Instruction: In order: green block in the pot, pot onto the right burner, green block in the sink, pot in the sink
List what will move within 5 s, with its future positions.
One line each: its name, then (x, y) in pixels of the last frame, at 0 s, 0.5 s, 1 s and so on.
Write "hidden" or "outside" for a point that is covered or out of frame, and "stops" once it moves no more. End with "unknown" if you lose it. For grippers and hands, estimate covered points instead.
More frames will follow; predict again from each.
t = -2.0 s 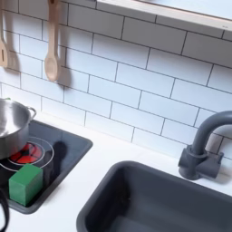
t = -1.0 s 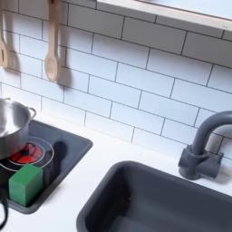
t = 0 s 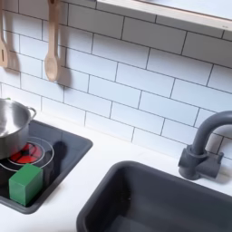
green block: (26, 185) (26, 185) (26, 185) (26, 185) (26, 185) (26, 185) (26, 185) (23, 190) (22, 194) (20, 162) (15, 131)
gripper: outside outside outside (7, 162) (15, 161) (30, 167) (30, 173) (28, 180) (27, 183) (28, 153) (20, 112)

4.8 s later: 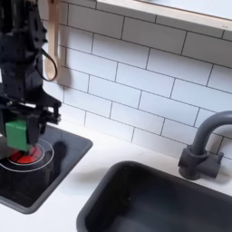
green block: (17, 135) (12, 126) (7, 117) (2, 107) (1, 112) (2, 120) (2, 125) (2, 127) (3, 129) (5, 132) (8, 136)
steel pot: (7, 129) (7, 129) (7, 129) (7, 129) (7, 129) (7, 129) (7, 129) (7, 129) (7, 130) (9, 134) (11, 137)
gripper: (25, 126) (11, 96) outside outside outside outside outside outside (2, 122) (9, 127) (11, 130)

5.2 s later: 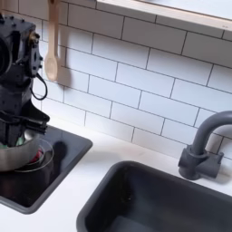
green block: (10, 138) (15, 143) (20, 148) (22, 151) (22, 150) (22, 150) (22, 150) (22, 150) (22, 150) (22, 150) (19, 150)
steel pot: (12, 138) (15, 143) (18, 150) (20, 153) stops
gripper: (12, 131) (15, 136) (18, 144) (26, 144) (10, 126) (7, 125) (10, 132) (14, 135) (15, 136) (14, 137) (16, 143)

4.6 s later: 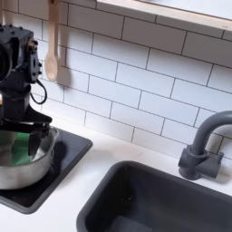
green block: (22, 150) (19, 150) (16, 150) (20, 142) (28, 130) (41, 125) (69, 148) (96, 172) (111, 183) (121, 192) (126, 207)
gripper: (14, 138) (16, 144) (16, 143) (14, 130) (20, 116) (44, 114) (80, 137) (103, 160) (109, 173) (122, 182) (129, 192)

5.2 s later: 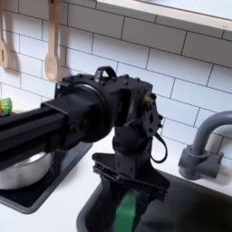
green block: (126, 216) (130, 226) (131, 228) stops
steel pot: (20, 153) (20, 153) (20, 153) (20, 153) (20, 153) (20, 153) (20, 153) (20, 148) (20, 142) (20, 137) (39, 138)
gripper: (129, 192) (124, 184) (96, 156) (70, 138) (59, 137) (57, 147) (51, 158) (47, 170) (48, 167) (54, 145) (75, 140)

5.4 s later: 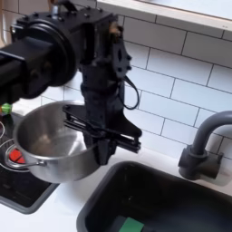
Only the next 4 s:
green block: (131, 228) (131, 228) hidden hidden hidden (129, 228) (122, 226) stops
steel pot: (58, 141) (91, 164) (119, 187) (143, 205) (159, 212) (173, 215) (173, 222) stops
gripper: (102, 146) (135, 172) (164, 200) (190, 217) (198, 226) (205, 223) (205, 220) (192, 201) (179, 192)

